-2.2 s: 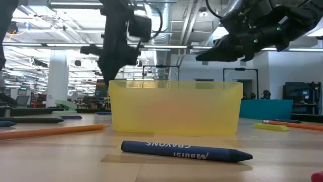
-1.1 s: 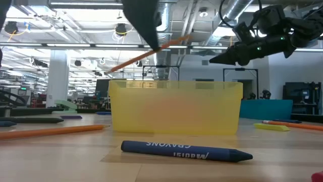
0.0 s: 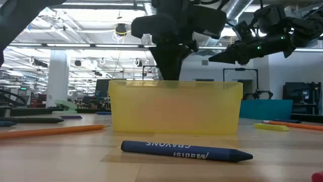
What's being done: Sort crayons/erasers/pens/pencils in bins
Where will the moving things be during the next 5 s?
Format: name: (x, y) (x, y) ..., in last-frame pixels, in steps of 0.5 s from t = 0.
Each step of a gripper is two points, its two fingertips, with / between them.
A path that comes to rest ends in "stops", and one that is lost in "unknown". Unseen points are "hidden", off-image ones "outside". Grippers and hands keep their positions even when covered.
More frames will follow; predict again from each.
yellow eraser: (272, 127) (272, 127) (272, 127) (272, 127) (272, 127) (272, 127) (272, 127) (272, 127) (272, 127) (272, 127) (267, 118)
robot's left gripper: (172, 89)/(172, 89) (175, 89)/(174, 89) (178, 87)/(176, 87) (172, 42)/(172, 42) (165, 43)/(165, 43) (139, 44)/(139, 44) (131, 59)/(131, 59) (132, 57)/(132, 57) (132, 58)/(132, 58) stops
robot's right gripper: (209, 59)/(209, 59) (208, 58)/(208, 58) (208, 58)/(208, 58) (209, 62)/(209, 62) (208, 62)/(208, 62) (224, 79)/(224, 79) (261, 93)/(261, 93) (268, 106)/(272, 108) (275, 130)/(283, 126) (275, 134)/(279, 132) (270, 118)/(271, 118)

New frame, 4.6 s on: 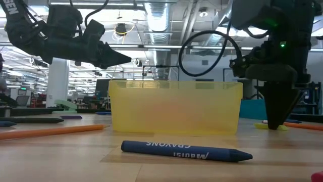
yellow eraser: (272, 127) (265, 112) (257, 88) (254, 92) hidden hidden hidden hidden hidden hidden hidden
robot's left gripper: (131, 60)/(131, 60) (131, 60)/(131, 60) (130, 62)/(130, 62) (130, 64)/(130, 64) (130, 66)/(130, 66) (130, 66)/(130, 66) (129, 67)/(129, 67) (129, 70)/(129, 70) stops
robot's right gripper: (276, 134)/(279, 133) (267, 112)/(268, 112) (257, 84)/(259, 85) (256, 91)/(258, 90) (250, 110)/(253, 109) (247, 111)/(250, 110) (243, 105)/(248, 103) (230, 92)/(231, 92) (228, 102)/(228, 102) (223, 89)/(223, 89) (209, 74)/(209, 74)

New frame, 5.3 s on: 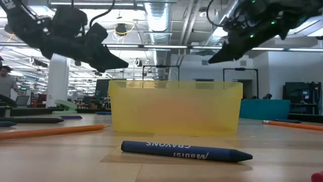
black pen: (30, 120) (30, 120) (30, 120) (30, 120) (30, 120) (38, 117) (72, 97) (106, 78) (131, 67) (149, 59) (166, 71)
robot's left gripper: (128, 65)/(128, 65) (111, 71)/(111, 71) (53, 90)/(51, 89) (39, 112)/(33, 112) (35, 129)/(30, 131) (40, 121)/(39, 121) (88, 88)/(87, 88) (124, 68)/(124, 68) (140, 66)/(140, 65) (156, 50)/(156, 49) (174, 72)/(174, 72)
robot's right gripper: (208, 61)/(208, 61) (216, 55)/(216, 55) (218, 51)/(218, 51) (213, 53)/(213, 53) (213, 58)/(213, 58) (214, 59)/(214, 59) (215, 63)/(215, 63) (214, 61)/(214, 61) (215, 64)/(215, 64) stops

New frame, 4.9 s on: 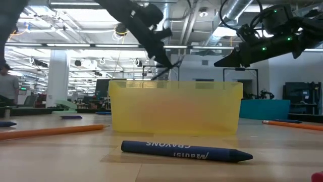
robot's left gripper: (172, 67)/(172, 67) (171, 93)/(171, 94) (169, 101)/(169, 101) (166, 97)/(166, 97) (170, 86)/(170, 86) (165, 80)/(165, 80) (143, 62)/(143, 62) (138, 61)/(138, 61) (139, 63)/(139, 63) stops
robot's right gripper: (214, 64)/(214, 64) (214, 64)/(214, 64) (214, 64)/(214, 64) (214, 65)/(214, 65) (216, 70)/(216, 70) (216, 71)/(216, 71) (221, 81)/(222, 81) (249, 89)/(249, 89) (291, 105)/(295, 106) (304, 122)/(313, 123) (311, 135)/(316, 134)

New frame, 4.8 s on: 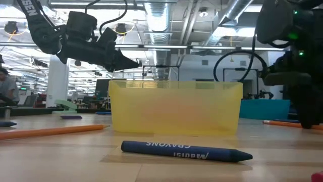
orange pencil: (298, 125) (296, 125) (291, 109) (272, 81) (214, 53) (181, 58) (172, 77) (172, 80) hidden hidden hidden
robot's left gripper: (139, 65)/(139, 65) (139, 65)/(139, 65) (139, 65)/(139, 65) (138, 67)/(138, 67) (136, 68)/(136, 68) (134, 71)/(134, 71) stops
robot's right gripper: (309, 132)/(317, 131) (312, 135)/(315, 134) (294, 114)/(296, 115) (265, 76)/(265, 77) (203, 40)/(203, 42) (172, 53)/(173, 56) (172, 77)/(173, 80) (175, 81)/(175, 83) (175, 98)/(176, 100) (170, 91)/(173, 99) (185, 87)/(185, 89)

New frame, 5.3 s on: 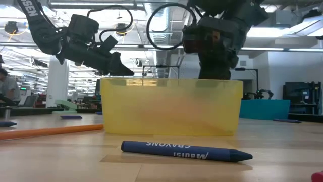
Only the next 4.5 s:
yellow translucent bin: (171, 107) (191, 107) stops
robot's left gripper: (134, 74)/(134, 74) (133, 75)/(133, 75) (134, 78)/(134, 78) (129, 72)/(129, 72) (132, 69)/(132, 69) (125, 85)/(125, 85) (125, 85)/(125, 85) (123, 87)/(123, 87) stops
robot's right gripper: (196, 97)/(196, 97) (205, 104)/(205, 104) (201, 72)/(201, 72) (223, 74)/(223, 74) (258, 89)/(259, 90) (271, 97)/(272, 98) (285, 112)/(291, 111) (285, 123)/(292, 122) (287, 125)/(291, 125) (287, 126)/(291, 125)

